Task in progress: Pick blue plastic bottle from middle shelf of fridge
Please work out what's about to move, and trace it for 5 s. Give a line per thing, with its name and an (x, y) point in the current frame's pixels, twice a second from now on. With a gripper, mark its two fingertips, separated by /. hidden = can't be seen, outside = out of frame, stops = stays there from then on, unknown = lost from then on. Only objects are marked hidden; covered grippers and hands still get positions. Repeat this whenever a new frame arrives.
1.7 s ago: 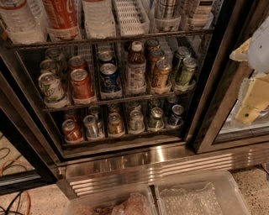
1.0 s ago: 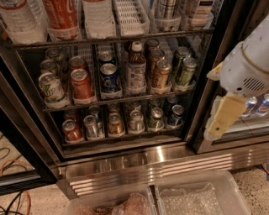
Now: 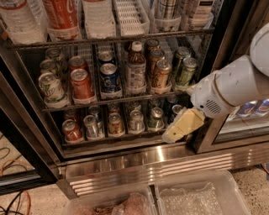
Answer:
robot gripper with yellow fingers: (165, 140)/(186, 90) (154, 134)/(180, 91) (142, 128)/(174, 93) (133, 122)/(168, 94) (129, 116)/(166, 92) (124, 111)/(163, 91) (118, 109)/(160, 91) (112, 108)/(157, 93) (107, 105)/(153, 89) (107, 101)/(154, 86) (104, 98)/(154, 84)

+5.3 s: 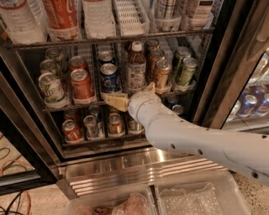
plastic tea bottle with white cap: (136, 69) (136, 69) (136, 69) (136, 69) (136, 69) (136, 68) (134, 67) (134, 67) (135, 67) (137, 66) (137, 62)
robot gripper with yellow fingers: (102, 96)/(153, 83) (109, 91)/(150, 81) (114, 89)/(155, 81) (122, 85)/(151, 79) (124, 80)/(149, 76) (124, 76)/(147, 72) (124, 74)/(146, 70) (124, 74)/(146, 70) (124, 74)/(146, 70) (125, 72)/(148, 68) (124, 67)/(148, 63)

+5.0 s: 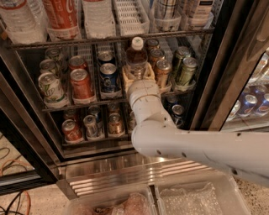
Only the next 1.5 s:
plastic tea bottle with white cap: (137, 62) (140, 56) (140, 61) (138, 71)
robot gripper with yellow fingers: (124, 67)/(148, 63) (126, 60)/(152, 56) (126, 66)/(153, 60) (125, 77)/(151, 69)

